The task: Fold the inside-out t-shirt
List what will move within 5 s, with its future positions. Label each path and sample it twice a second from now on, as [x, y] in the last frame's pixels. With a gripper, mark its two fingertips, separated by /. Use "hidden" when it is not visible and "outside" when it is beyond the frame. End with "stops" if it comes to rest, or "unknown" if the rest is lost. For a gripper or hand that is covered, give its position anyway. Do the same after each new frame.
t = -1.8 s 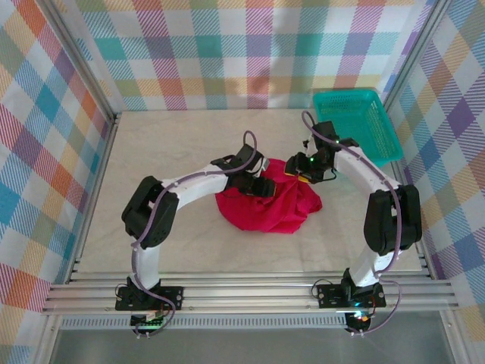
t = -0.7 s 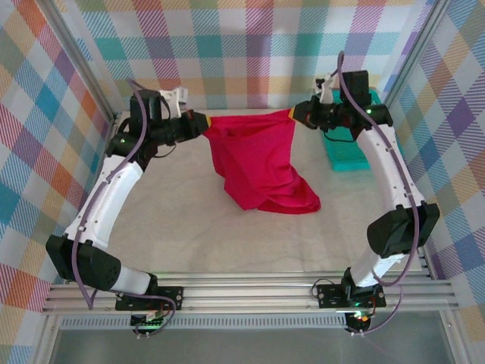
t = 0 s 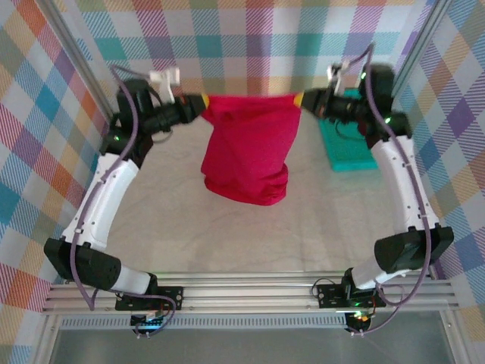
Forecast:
red t-shirt: [250, 146] [249, 184] [246, 183] [244, 180] [246, 180] [248, 180] [243, 176] [233, 175] [240, 182] [266, 185] [281, 187]
robot's left gripper: [205, 98]/[206, 98] [224, 188]/[224, 188] [229, 164]/[229, 164] [220, 164]/[222, 163] [222, 166]/[230, 162] [245, 168]/[259, 164] [236, 156]/[236, 156] [176, 171]/[177, 171] [178, 180]/[190, 175] [179, 183]/[191, 177] [197, 186]/[208, 180]
robot's right gripper: [297, 100]/[298, 100] [285, 182]/[295, 189] [246, 182]/[257, 183] [250, 166]/[250, 166] [269, 160]/[269, 160] [269, 163]/[269, 163] [271, 161]/[273, 162] [252, 162]/[262, 166] [246, 165]/[258, 168] [308, 172]/[308, 172] [284, 183]/[300, 186]

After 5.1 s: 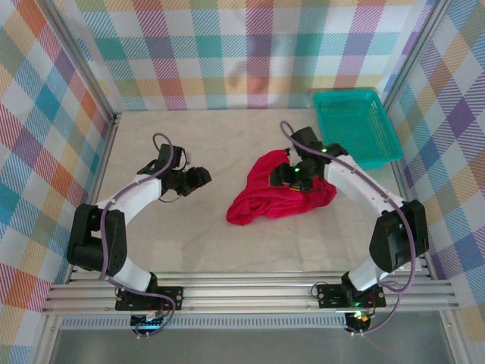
robot's left gripper: [199, 186]/[209, 180] [236, 200]/[248, 201] [242, 197]/[254, 201] [246, 193]/[246, 193] [231, 171]/[231, 171] [223, 184]/[229, 179] [235, 190]/[246, 188] [234, 212]/[245, 211] [232, 210]/[232, 210] [181, 190]/[181, 190] [214, 182]/[228, 179]
robot's right gripper: [274, 183]/[290, 186] [268, 192]/[281, 195] [274, 198]/[286, 202] [261, 203]/[271, 207] [261, 194]/[261, 194] [275, 208]/[275, 208] [272, 205]/[272, 205] [271, 202]/[271, 202] [261, 181]/[275, 186] [269, 180]/[280, 184] [286, 155]/[300, 161]

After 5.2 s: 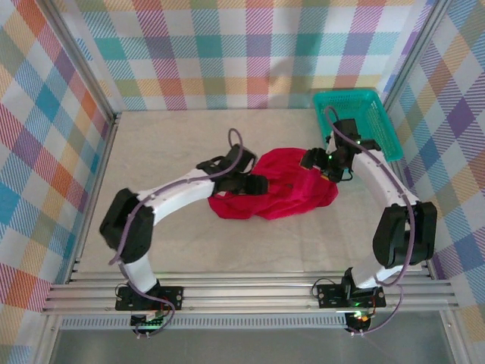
red t-shirt: [275, 186] [267, 188] [258, 190] [262, 193] [262, 193] [262, 193] [244, 183] [233, 177] [232, 177] [229, 173] [229, 158]
robot's left gripper: [248, 187]/[263, 187] [233, 188]/[241, 188] [200, 171]/[212, 167] [236, 187]/[253, 186] [218, 212]/[240, 214] [239, 226]/[245, 226] [216, 133]/[216, 133] [214, 140]/[214, 140] [203, 138]/[204, 138] [194, 136]/[194, 136] [155, 114]/[155, 114]
robot's right gripper: [303, 166]/[321, 174] [302, 178]/[302, 178] [258, 176]/[260, 178] [292, 173]/[302, 179] [294, 193]/[308, 199] [292, 194]/[308, 202] [293, 189]/[308, 196] [257, 179]/[275, 184] [267, 201]/[287, 204] [273, 195]/[278, 196] [325, 145]/[325, 145]

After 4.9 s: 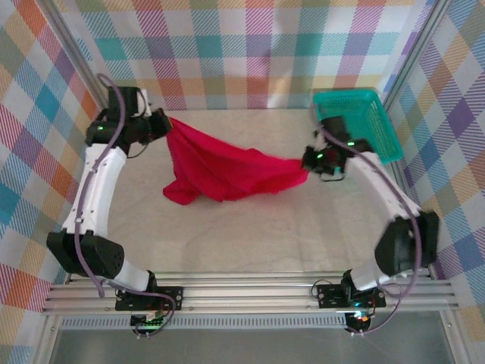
red t-shirt: [226, 166] [241, 143] [250, 150] [253, 171] [254, 193] stops
robot's left gripper: [167, 125]/[167, 125] [143, 100]/[143, 100] [164, 98]/[164, 98] [188, 203]/[195, 201] [190, 184]/[207, 179] [215, 189]/[222, 188] [214, 175]/[214, 175] [200, 165]/[200, 165] [203, 167]/[203, 167] [202, 166]/[203, 166] [200, 164]/[200, 163]
robot's right gripper: [304, 166]/[304, 166] [342, 137]/[342, 137] [341, 105]/[341, 105] [323, 199]/[331, 205] [284, 170]/[298, 175] [278, 174]/[292, 178] [248, 185]/[260, 189] [262, 189]/[273, 193] [221, 175]/[233, 175] [212, 179]/[226, 181] [219, 178]/[219, 178]

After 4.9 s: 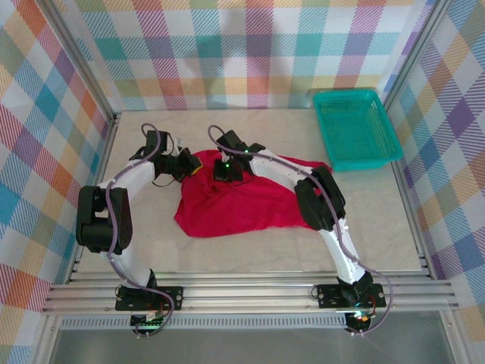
robot's left gripper: [201, 166]/[201, 166] [200, 160]/[200, 160] [223, 174]/[233, 173] [225, 181]/[232, 180] [236, 191]/[244, 190] [239, 179]/[247, 179] [244, 183]/[244, 183] [240, 154]/[240, 154] [248, 165]/[248, 165] [250, 158]/[250, 158] [243, 154]/[244, 154]
robot's right gripper: [216, 178]/[216, 178] [248, 163]/[248, 163] [242, 173]/[254, 181] [249, 194]/[262, 200] [258, 198]/[258, 198] [258, 199]/[258, 199] [258, 199]/[258, 199] [259, 178]/[259, 178] [269, 184]/[278, 187] [247, 179]/[258, 182] [255, 180]/[255, 180]

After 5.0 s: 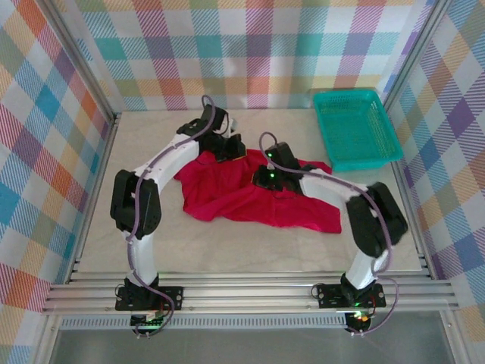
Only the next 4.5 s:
robot's left gripper: [244, 154]/[244, 154] [233, 157]/[241, 153] [244, 188]/[251, 186] [244, 191]/[253, 189] [249, 174]/[249, 174] [235, 154]/[235, 153] [240, 157]/[240, 157] [240, 156]/[240, 156] [236, 157]/[236, 157] [231, 152]/[231, 152]
robot's right gripper: [255, 180]/[255, 180] [262, 201]/[262, 201] [263, 200]/[263, 200] [263, 199]/[263, 199] [269, 198]/[269, 198] [268, 182]/[268, 182] [253, 181]/[259, 183] [243, 172]/[254, 176] [250, 166]/[250, 166] [271, 166]/[271, 166]

